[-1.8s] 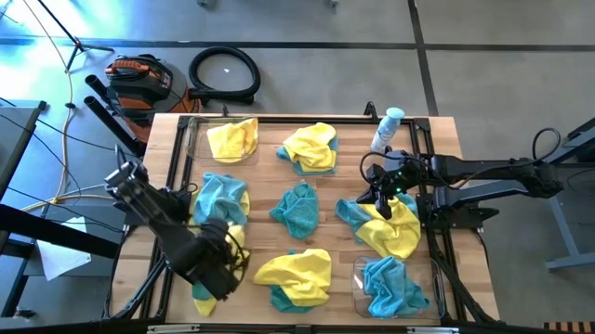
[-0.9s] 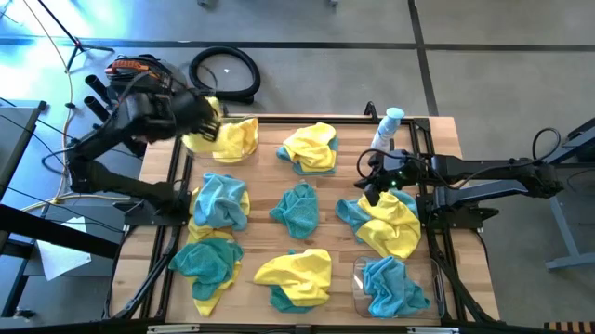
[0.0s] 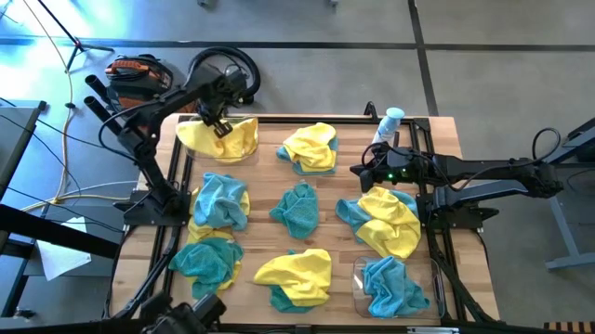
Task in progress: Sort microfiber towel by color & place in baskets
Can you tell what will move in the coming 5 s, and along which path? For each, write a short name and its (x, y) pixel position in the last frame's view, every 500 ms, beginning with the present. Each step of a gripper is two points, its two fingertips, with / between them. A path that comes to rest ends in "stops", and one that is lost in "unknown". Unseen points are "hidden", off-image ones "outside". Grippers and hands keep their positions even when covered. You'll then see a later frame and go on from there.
robot's left gripper: (205, 123)/(205, 123) (214, 140)/(214, 140) (209, 145)/(209, 145) (211, 144)/(212, 147) (207, 135)/(210, 139) (225, 143)/(229, 145) (257, 168)/(258, 169) (258, 182)/(258, 182) (243, 184)/(243, 184) (227, 182)/(227, 182) (223, 190)/(223, 190)
robot's right gripper: (350, 169)/(350, 169) (351, 167)/(351, 167) (351, 165)/(351, 165) (351, 164)/(351, 164) (351, 164)/(351, 164) (351, 164)/(351, 164) (351, 165)/(351, 165) (350, 169)/(350, 169) (339, 170)/(339, 170) (318, 186)/(318, 186) (298, 202)/(303, 196)

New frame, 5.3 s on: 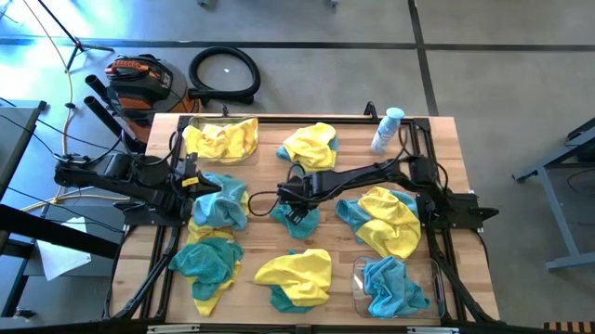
teal microfiber towel: (297, 211) (305, 214) (314, 217) (354, 241) (366, 257) (370, 269) (374, 282) (376, 287) stops
robot's right gripper: (300, 208)/(306, 202) (306, 213)/(307, 212) (319, 211)/(319, 211) (365, 241)/(365, 241) (406, 292)/(406, 292) (368, 284)/(368, 283) (371, 285)/(371, 285) (367, 287)/(369, 284) (365, 289)/(370, 284) (367, 283)/(373, 278) (353, 265)/(359, 260)

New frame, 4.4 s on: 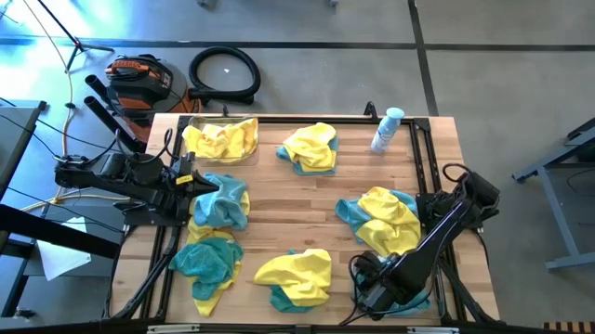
yellow microfiber towel: (311, 147) (311, 147) (311, 147) (311, 147) (311, 147) (311, 147) (311, 146) (303, 140) (263, 122) (237, 138) (229, 142)
robot's left gripper: (220, 189)/(220, 189) (220, 189)/(220, 189) (221, 176)/(222, 181) (248, 170)/(250, 177) (293, 151)/(296, 157) (314, 147)/(318, 152) (313, 162)/(314, 164) (308, 132)/(308, 132) (243, 98)/(243, 98) (225, 105)/(225, 105) (221, 105)/(221, 105)
robot's right gripper: (368, 287)/(373, 281) (355, 269)/(361, 264) (346, 244)/(352, 239) (350, 220)/(354, 215) (368, 197)/(371, 193) (371, 190)/(373, 185) stops

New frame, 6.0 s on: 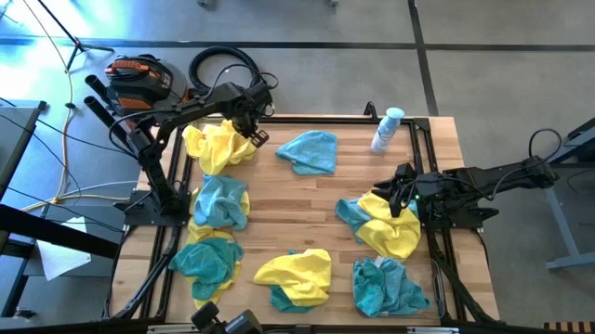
robot's left gripper: (248, 135)/(248, 135) (239, 136)/(239, 136) (250, 146)/(250, 146) (251, 142)/(251, 142) (245, 135)/(248, 140) (226, 144)/(231, 148) (221, 148)/(224, 149) (226, 124)/(226, 124) (230, 141)/(231, 142) (230, 138)/(235, 139) (227, 133)/(232, 134)
robot's right gripper: (372, 191)/(374, 186) (372, 188)/(374, 184) (373, 178)/(376, 176) (374, 174)/(377, 172) (374, 174)/(377, 172) (374, 174)/(377, 172) (374, 174)/(377, 172) (373, 173)/(377, 171) (374, 171)/(378, 169) stops

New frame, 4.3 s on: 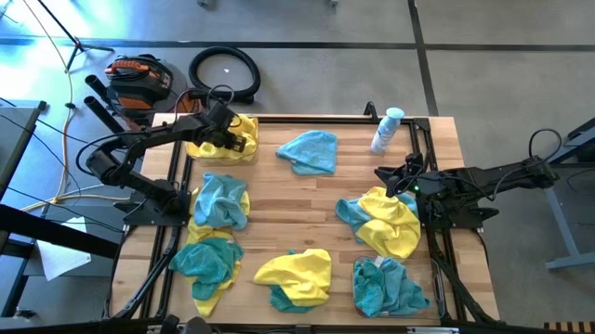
robot's left gripper: (229, 141)/(233, 142) (226, 134)/(231, 135) (243, 145)/(247, 148) (257, 185)/(260, 188) (247, 192)/(249, 197) (231, 200)/(234, 204) (230, 220)/(233, 222) (236, 241)/(237, 242) (207, 259)/(212, 262) (203, 259)/(211, 263) (214, 248)/(214, 249)
robot's right gripper: (374, 171)/(378, 169) (375, 171)/(378, 168) (366, 176)/(370, 172) (340, 172)/(343, 167) (314, 158)/(318, 153) (301, 164)/(306, 159) (315, 184)/(320, 179) (333, 206)/(337, 200) (346, 216)/(349, 211) (347, 219)/(350, 214) (343, 220)/(345, 214)

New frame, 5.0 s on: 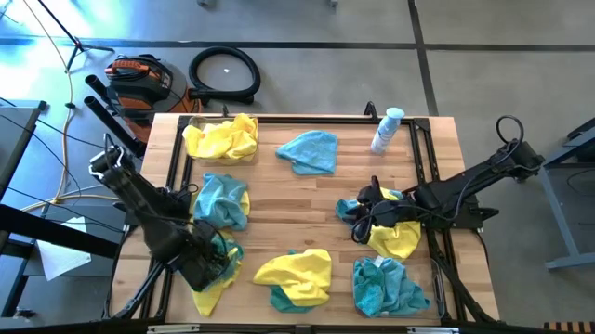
teal microfiber towel: (377, 287) (377, 287) (377, 287) (377, 287) (377, 287) (377, 287) (377, 287) (378, 292) (378, 296) (378, 299) (378, 302)
teal microfiber towel: (215, 259) (263, 235) (297, 230) (309, 227) (343, 247) (381, 266) (400, 277) (400, 285) (399, 289) (399, 292) (399, 294)
light blue microfiber towel: (393, 288) (393, 288) (393, 288) (393, 288) (393, 288) (393, 288) (393, 288) (396, 292) (397, 296) (397, 298) (397, 301)
robot's left gripper: (214, 248)/(214, 249) (260, 230)/(260, 230) (296, 224)/(296, 224) (312, 223)/(312, 223) (307, 231)/(309, 239) stops
robot's right gripper: (343, 220)/(345, 214) (329, 220)/(328, 211) (316, 231)/(316, 210) (302, 232)/(303, 217) (333, 239)/(333, 239) (384, 265)/(384, 265) (415, 287)/(415, 287) (417, 288)/(417, 288) (415, 295)/(417, 290) (415, 302)/(419, 293) (418, 312)/(422, 302)

